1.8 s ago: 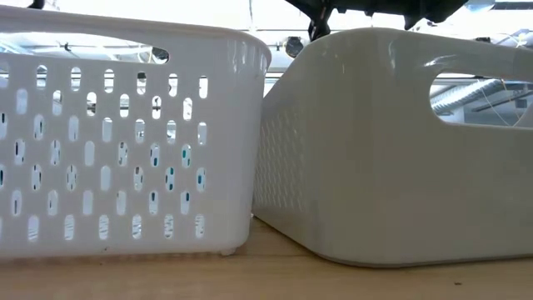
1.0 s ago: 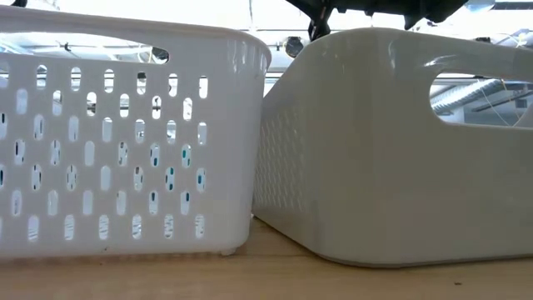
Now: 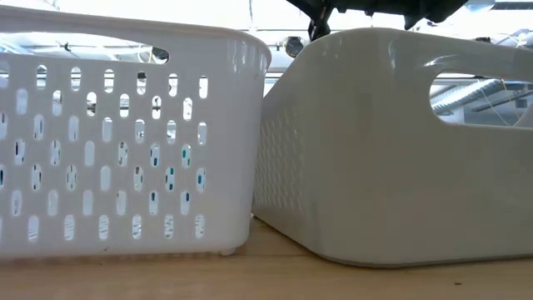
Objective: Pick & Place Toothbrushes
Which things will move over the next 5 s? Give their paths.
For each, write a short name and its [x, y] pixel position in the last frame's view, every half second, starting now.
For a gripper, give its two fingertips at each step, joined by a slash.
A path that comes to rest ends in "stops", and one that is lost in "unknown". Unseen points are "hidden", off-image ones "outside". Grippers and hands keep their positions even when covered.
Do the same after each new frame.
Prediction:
left gripper: outside outside outside outside outside outside [218, 40]/[208, 43] [196, 104]/[183, 104] [190, 125]/[171, 123] [185, 135]/[160, 133] [183, 137]/[158, 135]
right gripper: [279, 0]/[285, 0] [279, 0]/[285, 0] [279, 0]/[285, 0] [279, 0]/[285, 0] [275, 6]/[279, 8] [301, 4]/[300, 13] [343, 0]/[342, 7] [350, 0]/[346, 7] stops

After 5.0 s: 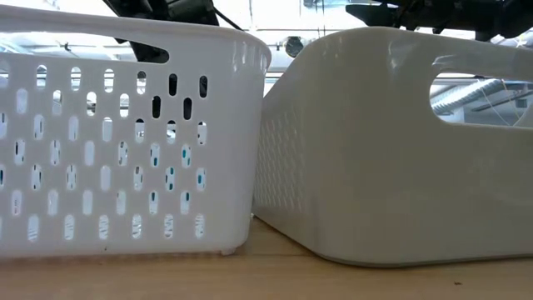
left gripper: [183, 137]/[158, 135] [182, 138]/[157, 137] [189, 133]/[168, 131] [195, 130]/[176, 128] [191, 134]/[173, 132] [190, 127]/[172, 126] [186, 98]/[168, 98] [156, 106]/[132, 108] [127, 113]/[96, 117] [137, 126]/[111, 124] [144, 133]/[122, 129]

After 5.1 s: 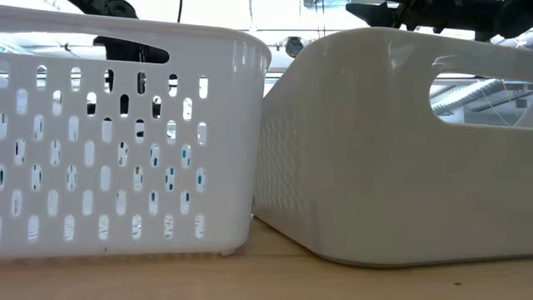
green toothbrush pack: hidden hidden hidden hidden hidden hidden hidden hidden [154, 107] [172, 35] [180, 7]
left gripper: [145, 133]/[123, 129] [145, 134]/[124, 130] [147, 135]/[125, 133] [152, 153]/[123, 153] [147, 162]/[125, 162] [139, 164]/[126, 164] [133, 165]/[126, 165] [136, 154]/[129, 154] [155, 104]/[149, 104] [170, 40]/[164, 39] [178, 10]/[172, 8]

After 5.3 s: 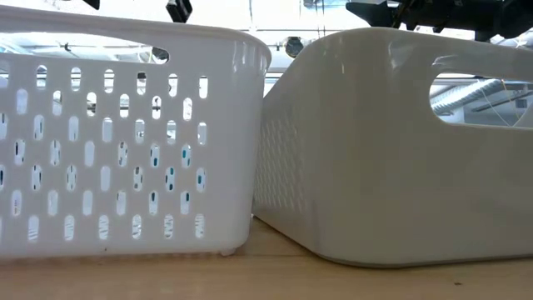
white perforated basket: [125, 135] [125, 135] [125, 135] [125, 135] [125, 135] [125, 135] [126, 135] [118, 136] [112, 137] stops
green toothbrush pack: hidden hidden hidden hidden [132, 30] [84, 81] [87, 131] [96, 162] [93, 187] [92, 198] [92, 198]
left gripper: outside outside outside outside [144, 34]/[136, 34] [138, 88]/[130, 88] [141, 131]/[132, 131] [138, 154]/[119, 153] [149, 146]/[124, 145] [196, 71]/[177, 72] [160, 40]/[146, 41]
right gripper: [350, 0]/[345, 6] [350, 0]/[345, 6] [350, 0]/[345, 7] [350, 0]/[345, 10] [350, 0]/[346, 15] [350, 1]/[346, 19] [350, 1]/[346, 19] [351, 0]/[346, 18] [352, 0]/[347, 15] [357, 0]/[352, 8] [358, 0]/[354, 5]

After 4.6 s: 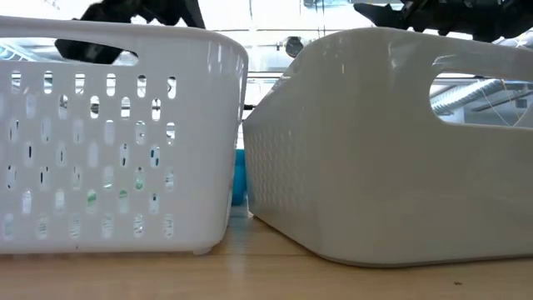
left gripper: [208, 48]/[192, 50] [148, 38]/[135, 38] [118, 30]/[108, 30] [121, 20]/[109, 27] [123, 11]/[110, 25] [122, 8]/[112, 29] [116, 16]/[115, 42] [110, 19]/[114, 47] stops
right gripper: [358, 0]/[353, 6] [358, 0]/[354, 5] [365, 0]/[359, 0] [375, 0]/[368, 9] [385, 0]/[376, 17] [403, 14]/[401, 43] [430, 49]/[451, 94] [449, 87]/[478, 123] [454, 135]/[486, 145] [444, 163]/[477, 163] [438, 173]/[468, 173]

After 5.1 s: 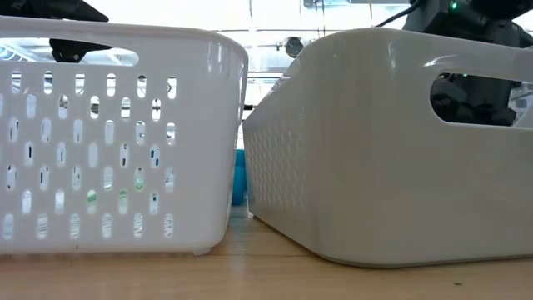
clear toothbrush pack: hidden hidden hidden hidden hidden hidden [374, 13] hidden hidden hidden [317, 5]
left gripper: [108, 18]/[112, 47] [109, 19]/[113, 47] [111, 20]/[115, 48] [111, 20]/[115, 48] [110, 19]/[114, 48] [109, 19]/[113, 47] [109, 19]/[113, 47] [110, 18]/[111, 45] [114, 10]/[101, 34] [136, 5]/[119, 20] [176, 4]/[168, 7]
right gripper: [437, 175]/[466, 175] [440, 177]/[460, 177] [446, 177]/[453, 177] [438, 168]/[445, 168] [419, 123]/[426, 123] [394, 62]/[401, 63] [380, 23]/[386, 26] outside outside outside [321, 0]/[326, 1]

